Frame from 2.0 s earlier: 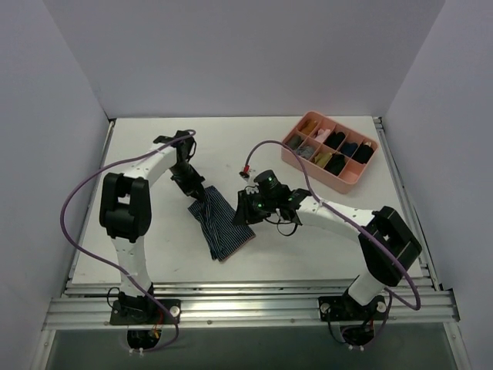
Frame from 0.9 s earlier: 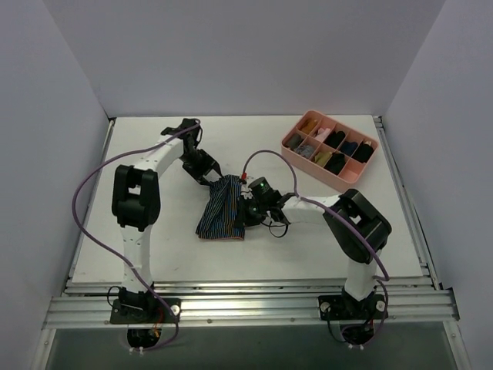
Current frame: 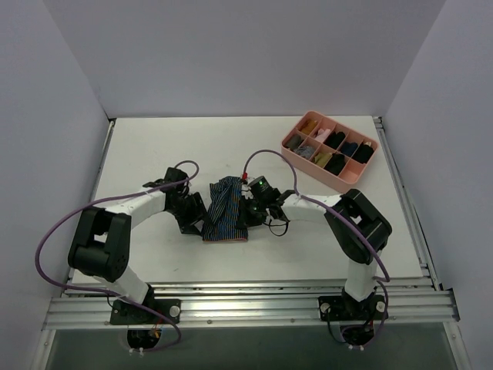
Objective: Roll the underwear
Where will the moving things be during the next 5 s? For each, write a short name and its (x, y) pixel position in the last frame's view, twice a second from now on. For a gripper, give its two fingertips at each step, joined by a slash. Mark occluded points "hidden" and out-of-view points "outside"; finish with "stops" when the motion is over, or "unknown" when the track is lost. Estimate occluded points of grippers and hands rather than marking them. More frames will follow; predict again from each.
dark striped underwear: (226, 210) (226, 210) (226, 210) (227, 210) (232, 208) (238, 207) (221, 205) (221, 207) (223, 207) (226, 205) (230, 201)
robot's left gripper: (201, 233)/(213, 225) (207, 230)/(207, 230) (206, 225)/(206, 225) (206, 227)/(206, 227) (225, 227)/(225, 227) (225, 227)/(225, 227) (207, 232)/(207, 232) (206, 217)/(206, 217) (215, 220)/(215, 220) (217, 221)/(217, 221) (220, 216)/(220, 216)
robot's right gripper: (237, 227)/(241, 226) (238, 226)/(241, 226) (240, 227)/(244, 227) (224, 234)/(227, 234) (225, 238)/(228, 238) (237, 221)/(240, 221) (226, 225)/(229, 225) (212, 230)/(214, 230) (212, 229)/(215, 230) (228, 220)/(231, 220) (246, 223)/(252, 223)

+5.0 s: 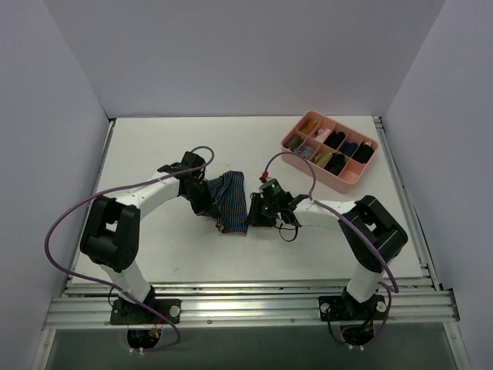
dark striped underwear: (230, 201) (234, 203) (236, 204) (236, 205) (235, 205) (233, 207) (232, 209) (232, 211) stops
robot's left gripper: (220, 216)/(220, 216) (237, 218)/(237, 218) (243, 224)/(245, 223) (243, 222)/(249, 220) (240, 219)/(248, 217) (228, 220)/(236, 217) (223, 229)/(230, 227) (224, 241)/(229, 239) (227, 241)/(232, 240) stops
robot's right gripper: (246, 223)/(252, 223) (246, 225)/(250, 226) (244, 226)/(248, 227) (249, 226)/(256, 227) (245, 229)/(252, 230) (242, 229)/(248, 230) (234, 238)/(238, 239) (237, 235)/(242, 237) (241, 185)/(246, 187) (238, 189)/(243, 190) (239, 189)/(242, 190)

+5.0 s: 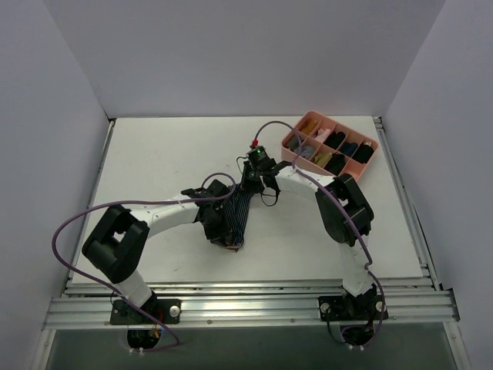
robot's right gripper: (239, 189)/(242, 190) (246, 184)/(248, 184) (236, 190)/(241, 191) (232, 187)/(237, 188) (233, 187)/(237, 188) (234, 189)/(238, 189) (235, 193)/(239, 194) (238, 190)/(240, 191) (249, 193)/(251, 193) (260, 198)/(262, 198) (263, 197)/(268, 197)

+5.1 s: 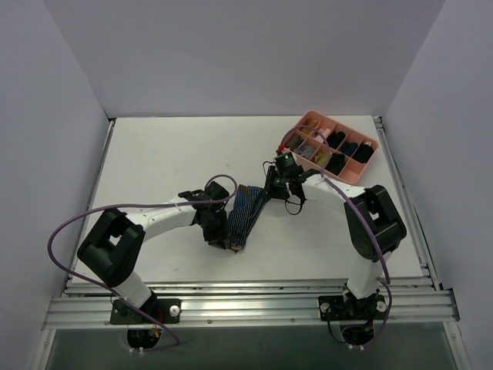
dark striped underwear: (245, 215) (245, 215) (245, 216) (246, 216) (247, 217) (248, 218) (251, 219) (251, 221) (251, 224) (250, 230) (248, 242)
robot's left gripper: (226, 247)/(230, 246) (227, 236)/(232, 235) (232, 240)/(237, 239) (238, 245)/(243, 243) (240, 246)/(244, 244) (241, 247)/(246, 245) (242, 248)/(247, 246) (241, 251)/(246, 250) (240, 243)/(245, 242) (240, 259)/(245, 258) (246, 254)/(254, 252)
robot's right gripper: (263, 194)/(269, 195) (257, 176)/(264, 178) (259, 186)/(266, 188) (259, 188)/(264, 190) (259, 189)/(262, 190) (266, 195)/(268, 196) (272, 198)/(274, 199) (274, 198)/(277, 198) (267, 179)/(272, 180) (258, 201)/(263, 202) (248, 192)/(254, 193)

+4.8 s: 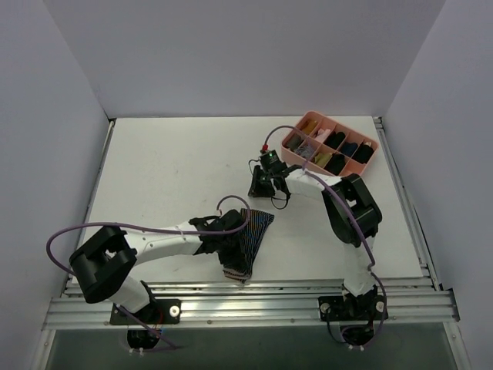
dark striped underwear: (248, 241) (247, 242) (246, 243) (243, 240) (224, 222) stops
robot's left gripper: (242, 266)/(248, 265) (227, 208)/(238, 204) (233, 223)/(243, 221) (237, 220)/(237, 220) (207, 211)/(207, 211) (205, 213)/(205, 213) stops
robot's right gripper: (249, 194)/(254, 195) (259, 184)/(269, 186) (269, 216)/(279, 218) (260, 224)/(270, 224) (234, 233)/(242, 232) (225, 240)/(232, 238) (224, 250)/(231, 247) (216, 247)/(224, 243) (218, 255)/(223, 252) (225, 255)/(228, 254) (232, 256)/(234, 255)

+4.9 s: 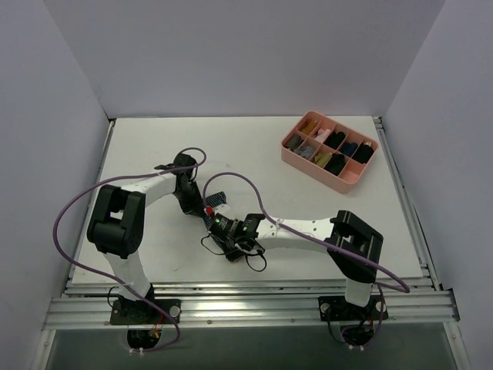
dark striped underwear: (223, 225) (226, 226) (227, 227) (227, 227) (227, 224) (225, 222) (225, 223) (226, 227) (229, 232) (231, 232) (233, 234)
robot's left gripper: (203, 215)/(203, 215) (204, 215)/(204, 215) (205, 216)/(205, 216) (205, 216)/(205, 216) (206, 214)/(208, 212) (204, 205)/(213, 201) (201, 223)/(209, 218) (201, 224)/(209, 218) (203, 214)/(209, 210) (200, 204)/(208, 200) (211, 244)/(219, 239)
robot's right gripper: (230, 256)/(232, 254) (234, 259)/(237, 258) (237, 261)/(239, 259) (238, 261)/(241, 259) (237, 263)/(243, 259) (237, 229)/(247, 226) (244, 247)/(251, 245) (243, 250)/(247, 249) (249, 256)/(254, 255) (249, 253)/(259, 252) (251, 256)/(261, 254)

